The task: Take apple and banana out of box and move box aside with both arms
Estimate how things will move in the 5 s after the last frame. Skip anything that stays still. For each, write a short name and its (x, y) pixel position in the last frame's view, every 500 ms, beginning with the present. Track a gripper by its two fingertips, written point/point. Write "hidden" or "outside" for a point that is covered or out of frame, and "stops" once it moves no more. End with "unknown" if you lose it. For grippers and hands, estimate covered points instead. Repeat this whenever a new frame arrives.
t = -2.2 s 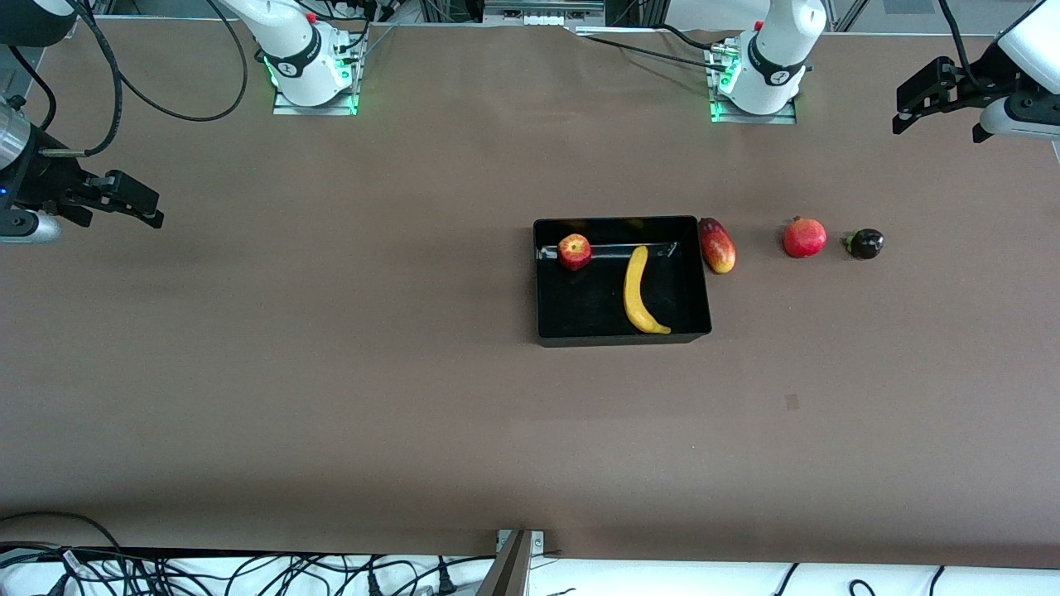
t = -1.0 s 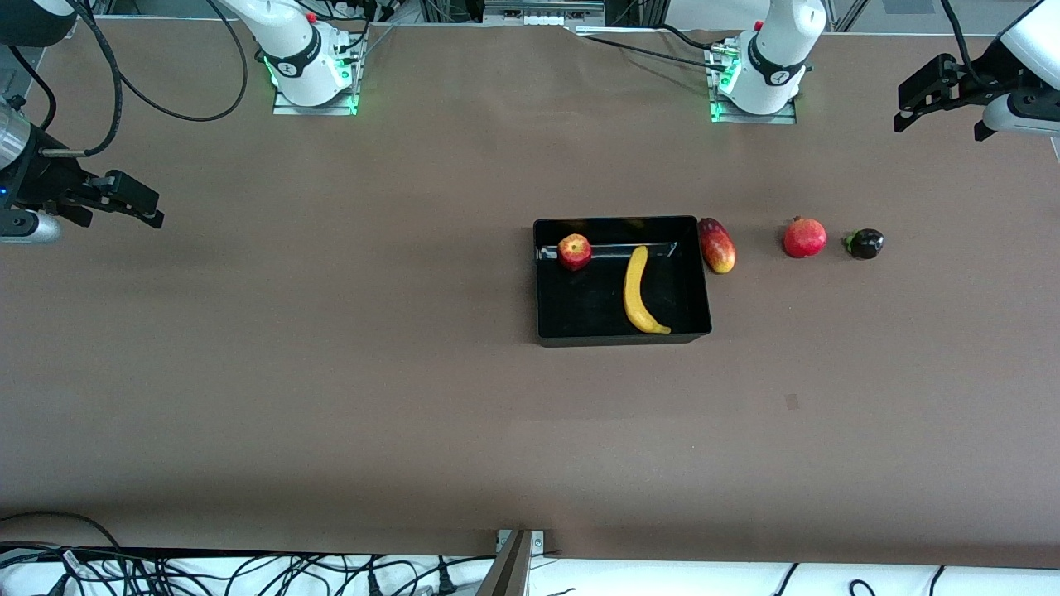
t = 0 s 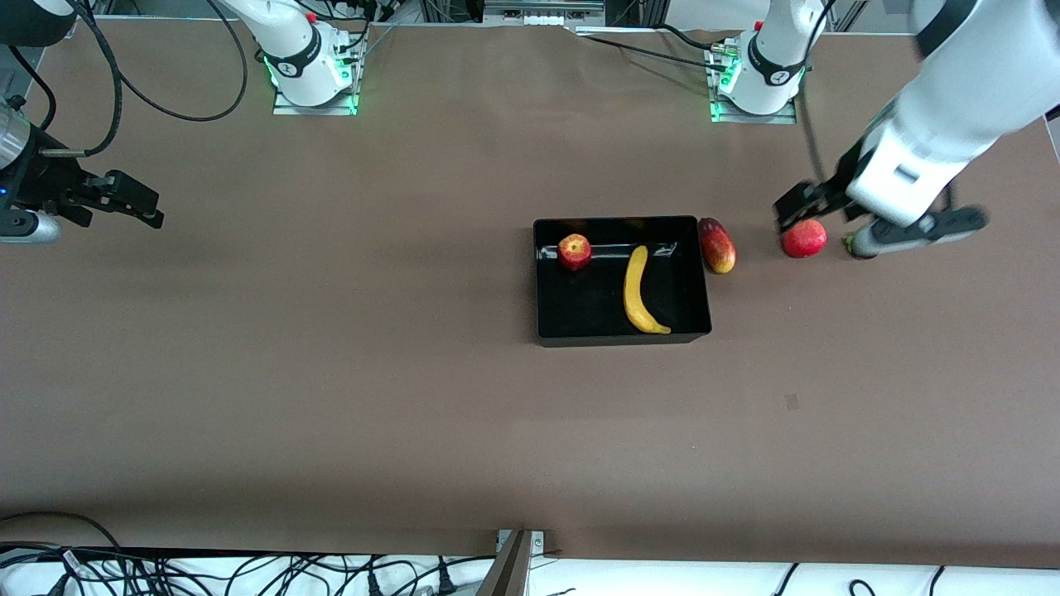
red-yellow apple: (575, 250) (575, 250) (575, 250) (575, 250) (575, 250) hidden hidden hidden (710, 301) (815, 357) (826, 384)
robot's left gripper: (785, 224)/(845, 215) (655, 303)/(701, 285) (581, 279)/(622, 261) (568, 266)/(607, 250) (564, 273)/(601, 255) (562, 270)/(593, 254) (565, 268)/(588, 257) (578, 277)/(603, 264) (710, 322)/(741, 313) (818, 381)/(849, 381) (811, 401)/(841, 402)

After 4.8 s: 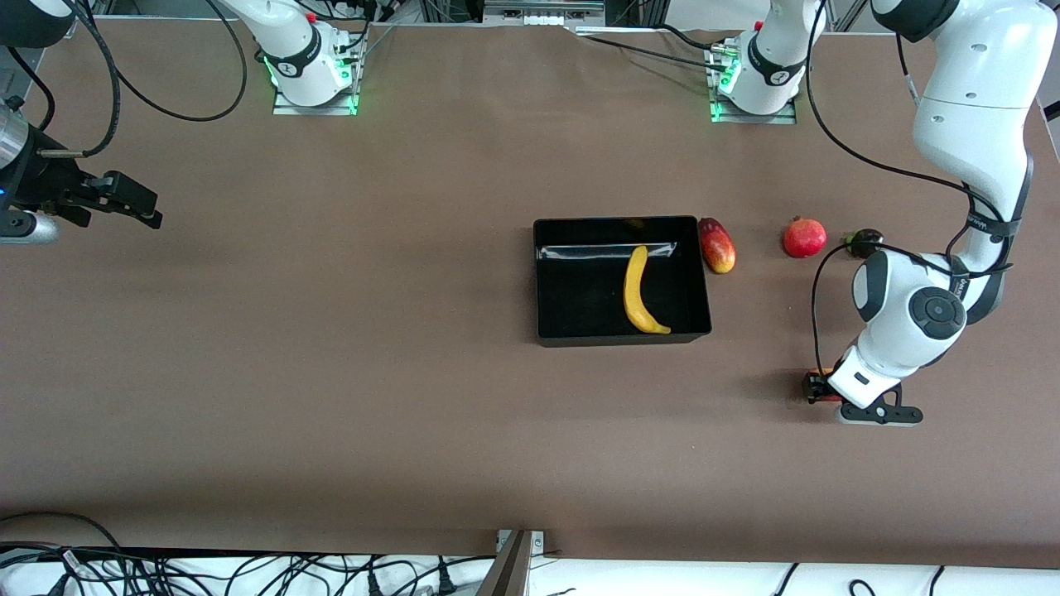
yellow banana: (641, 291) (641, 291) (641, 291) (641, 291) (641, 291) (641, 291) (643, 291) (660, 289) (695, 273) (849, 303) (910, 368)
robot's left gripper: (810, 400)/(840, 401) (810, 399)/(845, 400) (757, 368)/(807, 362) (630, 329)/(674, 319) (626, 300)/(669, 291) (618, 286)/(660, 277) (618, 294)/(657, 284) (632, 296)/(646, 292) (675, 282)/(692, 277) (824, 301)/(843, 301) (899, 369)/(917, 373)

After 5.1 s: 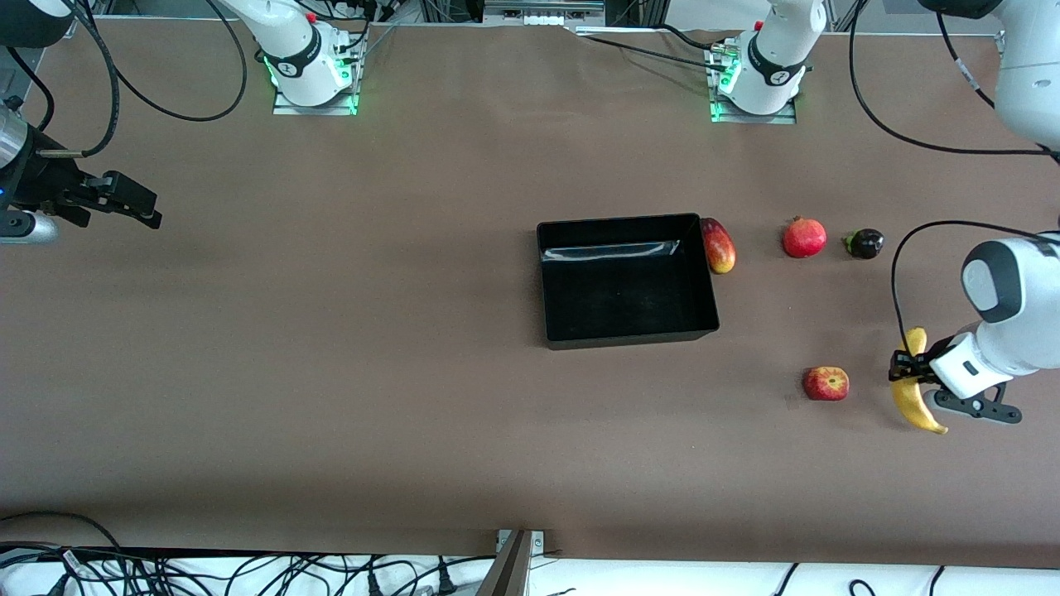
yellow banana: (914, 382) (906, 391) (898, 399) stops
black plastic box: (626, 281) (626, 281) (626, 281) (626, 281) (626, 281) (626, 281) (626, 281) (626, 281) (625, 281) (595, 280) (510, 289)
robot's left gripper: (891, 377)/(908, 381) (878, 394)/(894, 398) (874, 396)/(902, 403) (910, 367)/(965, 379) (923, 269)/(987, 285) (881, 218)/(946, 236) (880, 198)/(947, 214) (869, 196)/(936, 209) (861, 195)/(927, 206) (878, 191)/(947, 199) (883, 190)/(953, 197)
robot's right gripper: (90, 221)/(155, 222) (89, 220)/(154, 222) (88, 220)/(153, 222) (91, 220)/(156, 222) (213, 222)/(273, 212) (399, 245)/(450, 230) (513, 263)/(557, 245) (524, 281)/(560, 266) (535, 286)/(546, 281) (515, 290)/(517, 290) (439, 305)/(441, 305)

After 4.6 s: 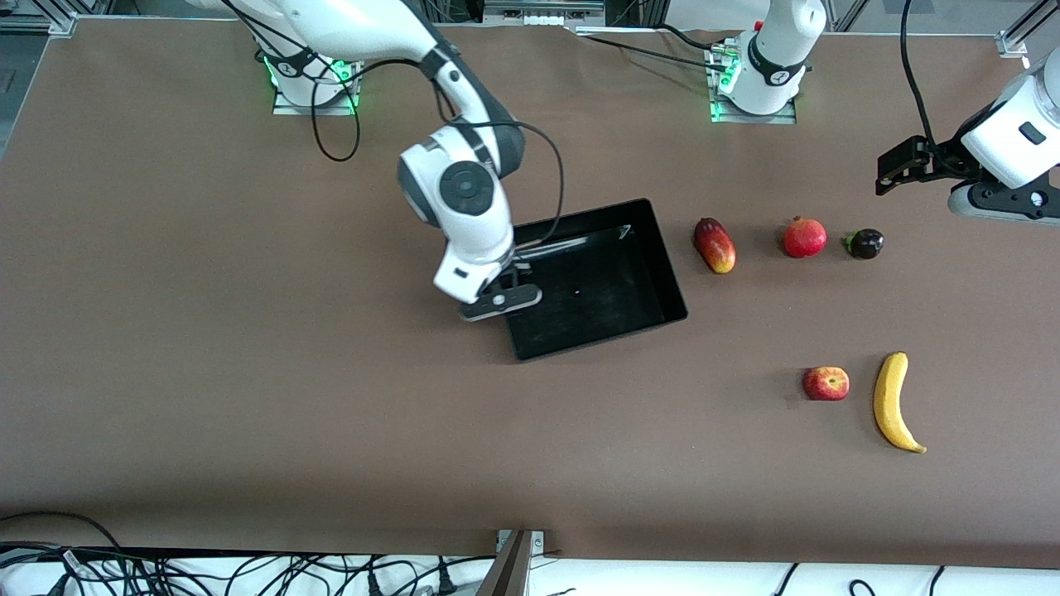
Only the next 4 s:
black plastic box: (588, 280) (486, 292) (384, 305) (302, 313) (298, 305) (294, 297) stops
robot's right gripper: (496, 296)/(498, 295) (406, 312)/(408, 312) (253, 323)/(255, 323) (224, 310)/(226, 310) (220, 282)/(222, 282) (207, 284)/(226, 284) (158, 290)/(206, 284) (135, 229)/(193, 221) (117, 192)/(180, 182)

